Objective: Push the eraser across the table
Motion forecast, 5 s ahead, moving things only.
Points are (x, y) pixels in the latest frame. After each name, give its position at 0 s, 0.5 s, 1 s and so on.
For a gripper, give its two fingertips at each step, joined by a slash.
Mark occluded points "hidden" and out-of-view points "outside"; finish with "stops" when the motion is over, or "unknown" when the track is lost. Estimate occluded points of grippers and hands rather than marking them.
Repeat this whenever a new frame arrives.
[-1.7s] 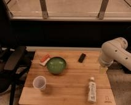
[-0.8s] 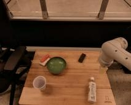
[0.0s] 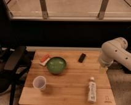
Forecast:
robot's right gripper: (101, 74)/(98, 62) (99, 70)/(97, 62) (98, 69)/(96, 62) (94, 65)/(94, 63) (93, 64)/(92, 62) (91, 64)/(90, 62) (91, 63)/(90, 61) (92, 60)/(92, 58) (92, 60)/(91, 59) (90, 60)/(90, 59) (89, 59)/(89, 58)

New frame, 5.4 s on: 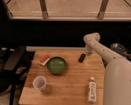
robot's right gripper: (87, 60)/(87, 59) (85, 60)/(85, 59) (83, 59)/(83, 59) (88, 59)/(88, 58) (91, 58)/(90, 57) (87, 58)/(87, 57) (84, 58)/(84, 57) (87, 59)/(87, 58) (90, 60)/(90, 60) (84, 59)/(84, 59) (79, 59)/(79, 58)

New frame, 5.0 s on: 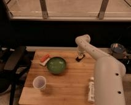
black eraser: (80, 58) (79, 57) (78, 57) (77, 57) (77, 57) (76, 57) (75, 56) (75, 56) (74, 56) (74, 56) (73, 56)
robot's right gripper: (79, 59)/(79, 58) (78, 58)/(78, 57) (85, 57)/(85, 57) (85, 59)/(85, 59) (83, 60)/(83, 59) (77, 59)/(77, 58) (73, 58)/(73, 58) (75, 58)/(74, 57) (83, 57)/(83, 56) (84, 58)/(84, 57) (78, 57)/(78, 56)

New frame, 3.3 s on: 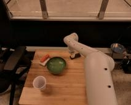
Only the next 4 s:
black eraser: (75, 56) (74, 56) (74, 56) (73, 56) (72, 56) (72, 56) (71, 56) stops
robot's right gripper: (73, 58)/(72, 57) (79, 57)/(79, 56) (85, 57)/(85, 56) (81, 58)/(81, 57) (77, 57)/(77, 56) (74, 57)/(74, 56) (72, 57)/(72, 56) (77, 54)/(77, 53) (78, 55)/(78, 55)

